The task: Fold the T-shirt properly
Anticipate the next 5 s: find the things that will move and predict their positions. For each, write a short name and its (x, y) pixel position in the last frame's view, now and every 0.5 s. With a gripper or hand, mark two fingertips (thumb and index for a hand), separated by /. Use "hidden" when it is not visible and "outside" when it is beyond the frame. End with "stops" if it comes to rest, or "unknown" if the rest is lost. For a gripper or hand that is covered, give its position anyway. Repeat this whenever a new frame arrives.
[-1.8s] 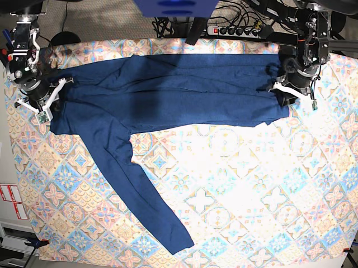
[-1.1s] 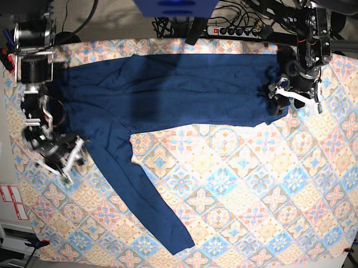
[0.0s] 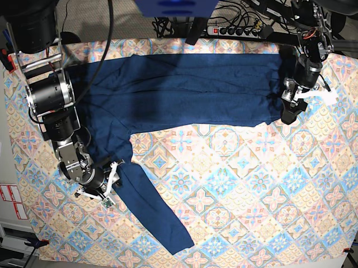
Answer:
navy long-sleeve T-shirt: (158, 111) (158, 111) (158, 111) (158, 111) (158, 111) (158, 110) (158, 109) (158, 109) (157, 106) (157, 104) (159, 100)
robot's right gripper: (116, 178)/(107, 184) (116, 183)/(106, 189) (100, 186)/(90, 187) (111, 187)/(101, 188) (112, 167)/(102, 168) (117, 156)/(107, 158) (115, 158)/(114, 158) (113, 156)/(112, 157) (90, 159)/(89, 159) (92, 122)/(92, 123) (130, 72)/(129, 72)

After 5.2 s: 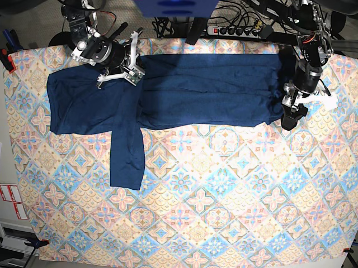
navy long-sleeve T-shirt: (159, 99) (159, 99) (159, 99) (159, 99) (159, 99) (159, 99) (160, 98) (161, 97) (163, 94) stops
human hand: outside outside outside outside outside outside outside (289, 234)/(293, 216) (297, 243)/(278, 230) (311, 243)/(289, 231) (345, 234)/(330, 218)
robot's right gripper: (137, 65)/(136, 66) (103, 107)/(92, 115) (118, 153)/(108, 158) (123, 154)/(114, 156) (112, 160)/(103, 162) (113, 154)/(104, 155) (132, 149)/(123, 151) (136, 145)/(135, 145) (169, 128)/(168, 129) (218, 99)/(217, 100) (241, 89)/(240, 90)

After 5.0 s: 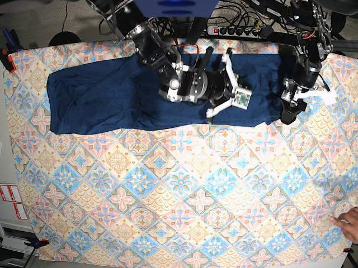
robot's left gripper: (287, 107)/(281, 121) (287, 105)/(280, 119) (287, 105)/(280, 118) (287, 105)/(280, 119) (298, 102)/(288, 113) (301, 99)/(286, 108) (293, 95)/(274, 100) (286, 87)/(266, 91) (288, 80)/(269, 84) (274, 83)/(254, 86) (258, 84)/(250, 84)
robot's right gripper: (241, 89)/(240, 90) (255, 78)/(255, 79) (250, 87)/(250, 88) (239, 106)/(235, 117) (193, 125)/(187, 135) (159, 121)/(152, 130) (161, 122)/(154, 131) (161, 124)/(154, 134) (161, 125)/(154, 134) (160, 123)/(152, 132) (159, 123)/(152, 132)

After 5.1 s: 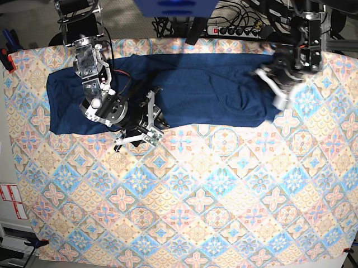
navy long-sleeve T-shirt: (161, 93) (151, 93) (146, 96) (137, 96) (127, 95) stops
robot's left gripper: (249, 80)/(242, 79) (225, 84)/(222, 83) (218, 99)/(216, 98) (188, 96)/(186, 94) (150, 97)/(148, 95) (133, 79)/(132, 76) (175, 101)/(158, 78) (222, 129)/(209, 125) (202, 140)/(190, 139) (204, 139)/(192, 141) (183, 142)/(180, 143)
robot's right gripper: (159, 123)/(152, 132) (150, 125)/(143, 134) (105, 140)/(95, 147) (94, 138)/(84, 145) (84, 140)/(74, 146) (75, 146)/(65, 151) (75, 145)/(65, 151) (76, 145)/(66, 151) (77, 143)/(67, 149) (76, 143)/(66, 149) (75, 146)/(65, 153)

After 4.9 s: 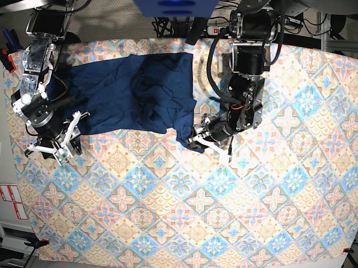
robot's left gripper: (190, 141)/(181, 143) (139, 144)/(138, 144) (115, 104)/(115, 103) (143, 124)/(131, 116) (191, 120)/(179, 118) (169, 116)/(161, 115) (142, 112)/(141, 112) (118, 128)/(117, 128) (106, 104)/(105, 104) (181, 119)/(176, 119) (172, 113)/(161, 112)
robot's right gripper: (76, 146)/(65, 153) (62, 147)/(52, 152) (35, 146)/(24, 149) (36, 146)/(25, 149) (38, 147)/(27, 150) (41, 149)/(30, 152) (41, 149)/(30, 152) (39, 150)/(28, 153) (36, 150)/(25, 152) stops

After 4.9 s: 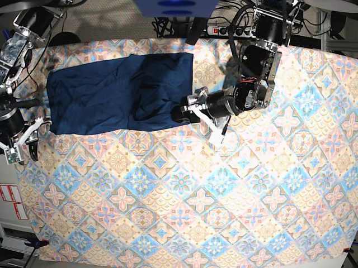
navy long-sleeve T-shirt: (121, 94) (121, 94) (121, 94) (121, 94) (121, 94) (121, 94) (121, 94) (121, 94) (124, 95) (129, 95) (129, 94)
robot's left gripper: (175, 114)/(164, 114) (168, 110)/(156, 110) (153, 107)/(148, 108) (114, 116)/(111, 116) (163, 112)/(154, 109) (189, 91)/(180, 90) (184, 89)/(176, 90) (175, 88)/(171, 88) (179, 90)/(177, 89) (197, 93)/(195, 93) (197, 90)/(195, 90)
robot's right gripper: (34, 152)/(23, 155) (34, 151)/(23, 154) (34, 151)/(23, 154) (34, 151)/(23, 154) (35, 146)/(24, 150) (36, 146)/(25, 149) (36, 146)/(25, 149) (35, 151)/(24, 154) (35, 150)/(24, 153) (36, 148)/(25, 152) (41, 148)/(31, 152)

